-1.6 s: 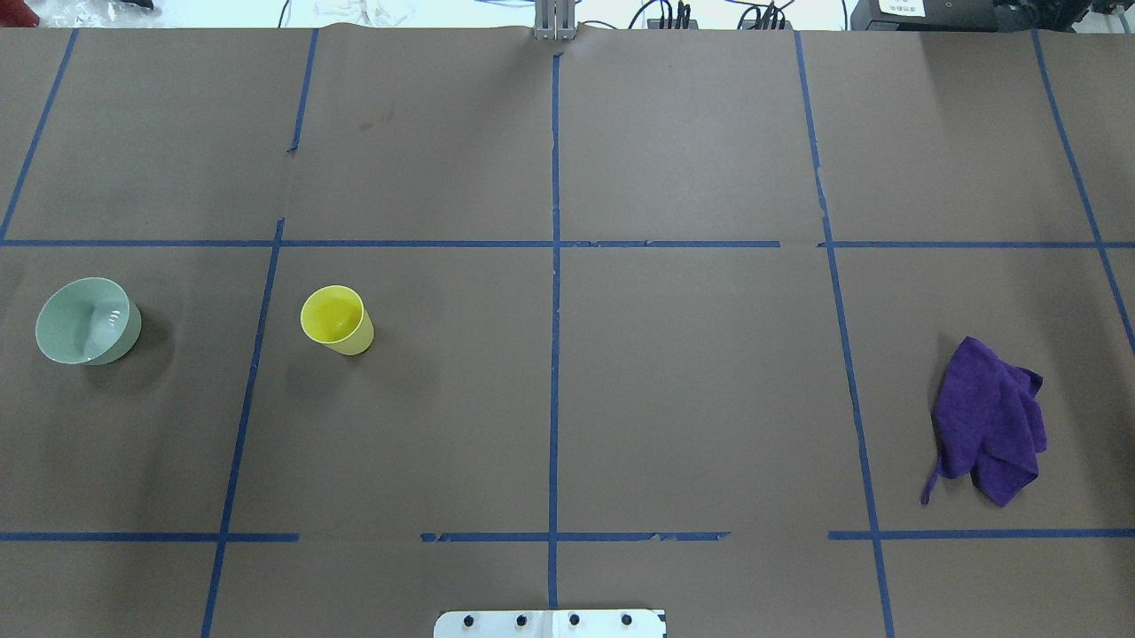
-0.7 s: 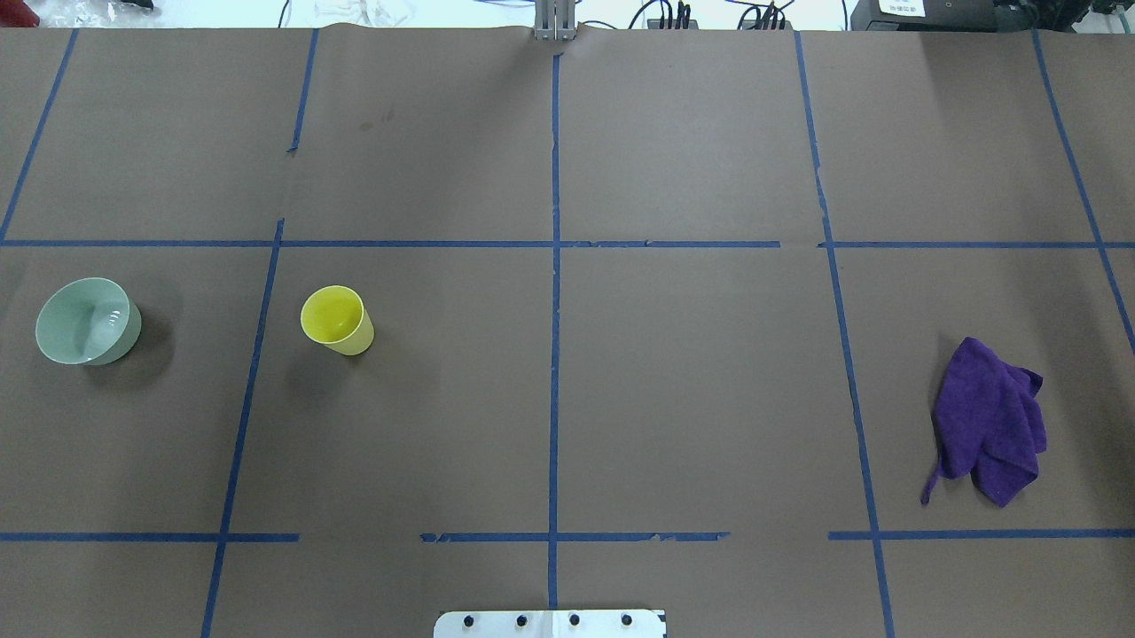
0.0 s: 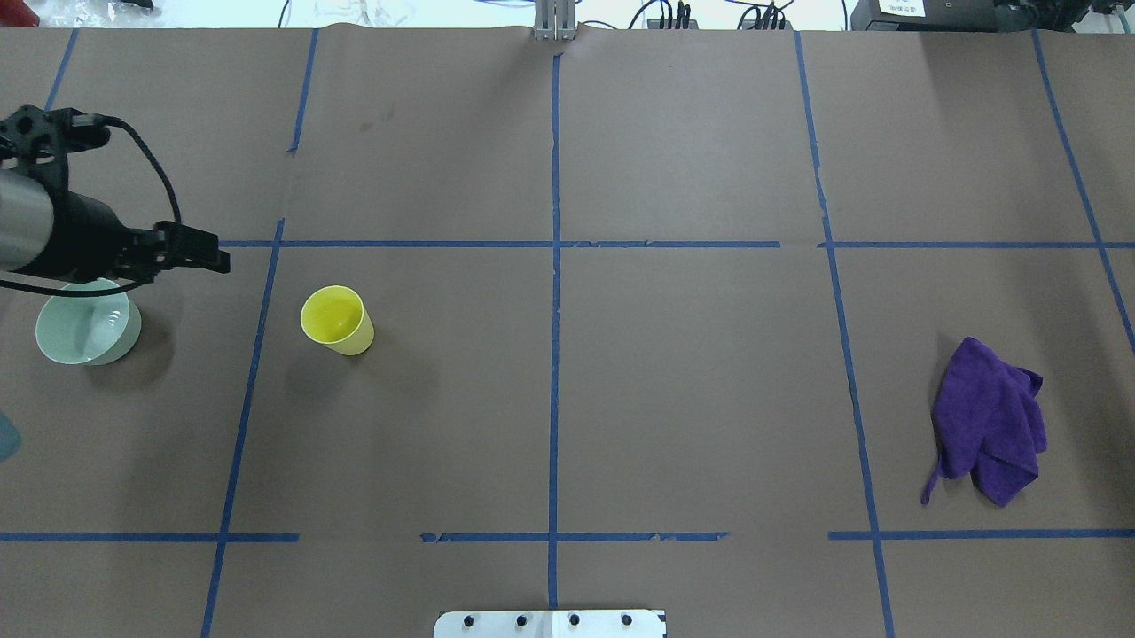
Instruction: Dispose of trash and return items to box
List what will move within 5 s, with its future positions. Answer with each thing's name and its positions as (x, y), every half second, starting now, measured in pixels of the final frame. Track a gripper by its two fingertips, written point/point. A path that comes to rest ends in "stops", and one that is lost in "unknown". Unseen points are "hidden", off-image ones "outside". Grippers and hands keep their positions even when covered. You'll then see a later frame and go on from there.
yellow cup: (337, 319) (337, 319) (337, 319) (338, 311) (339, 297) (333, 278) (222, 199) (112, 119) (5, 99) hidden hidden
purple cloth: (988, 420) (988, 420) (988, 420) (988, 420) (988, 420) (988, 420) (988, 420) (988, 420) (988, 420) (988, 415) (1003, 373)
robot's left gripper: (172, 276)/(239, 267) (266, 294)/(330, 285) (289, 327)/(352, 321) (307, 338)/(355, 334) (335, 333)/(338, 332) (325, 293)/(328, 292) (265, 223)/(268, 223) (113, 126)/(116, 127) outside outside outside
robot's right gripper: outside outside outside outside outside outside (1064, 308)/outside (996, 381)/(1067, 384) (968, 392)/(1027, 392) (986, 388)/(991, 388) (1017, 348)/(1022, 348)

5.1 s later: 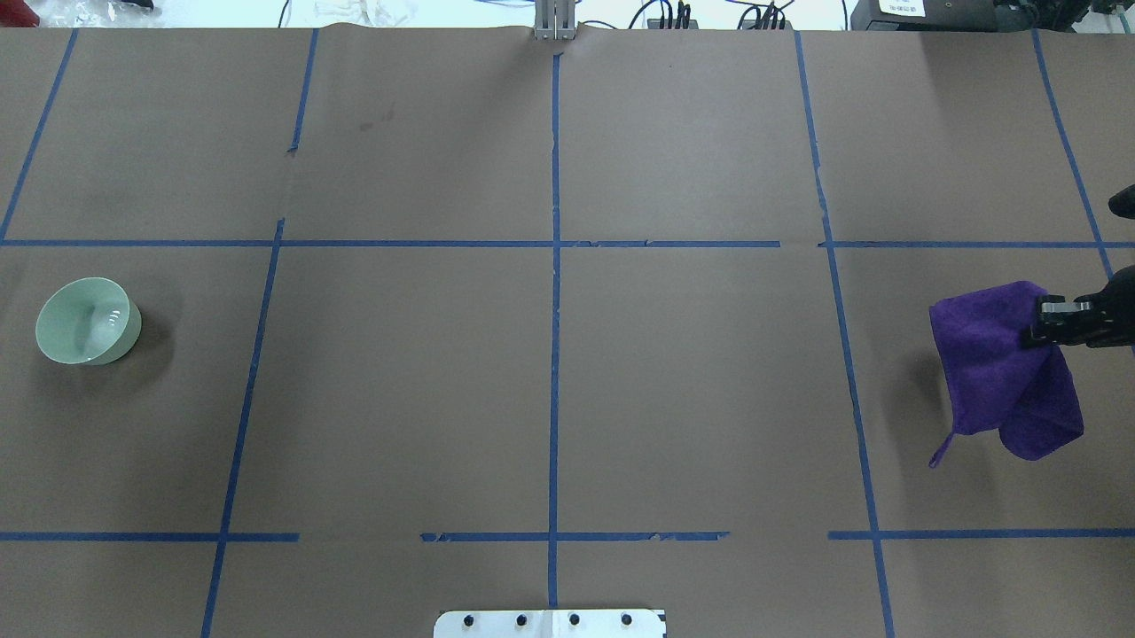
purple cloth: (1005, 367) (1068, 332) hidden hidden hidden hidden hidden hidden hidden hidden hidden
robot's left gripper: outside outside outside outside outside outside outside outside outside outside outside/(3, 268)
robot's right gripper: (1022, 343)/(1027, 343) (1078, 308)/(1084, 309) outside outside outside outside outside outside outside outside outside

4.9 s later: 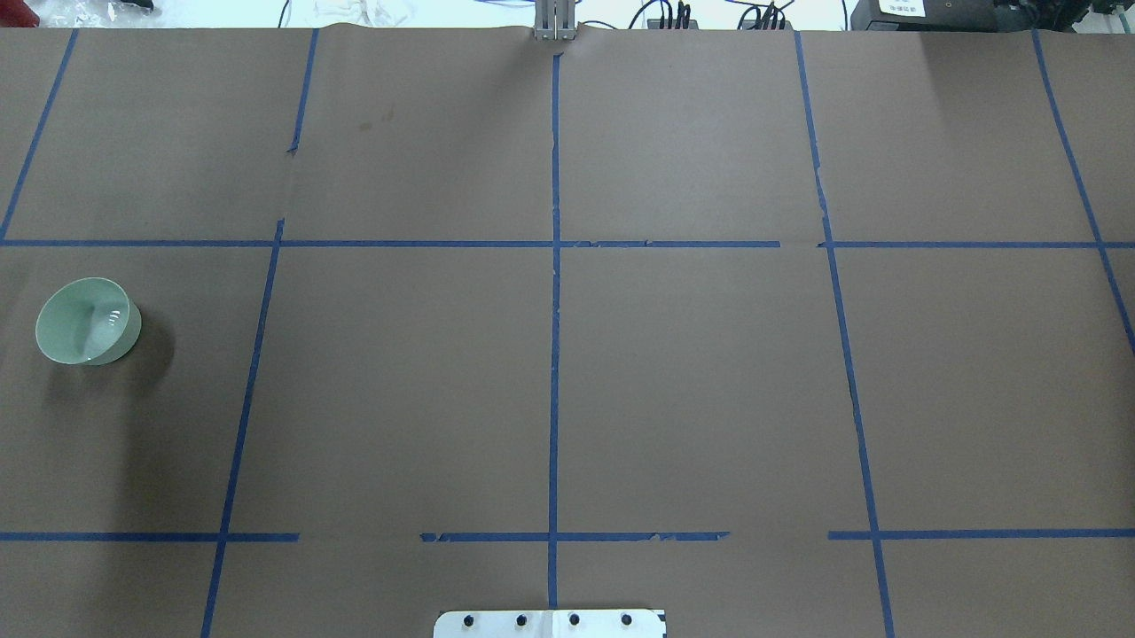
pale green bowl: (87, 321) (87, 321) (87, 321) (87, 327) (85, 344) (52, 341) (14, 321) hidden hidden hidden hidden
robot's left gripper: outside outside/(50, 296) (39, 324)/(89, 330) (72, 332)/(83, 333) (87, 347)/(89, 347) (55, 346)/(57, 346) (2, 329)/(3, 329) outside outside outside outside

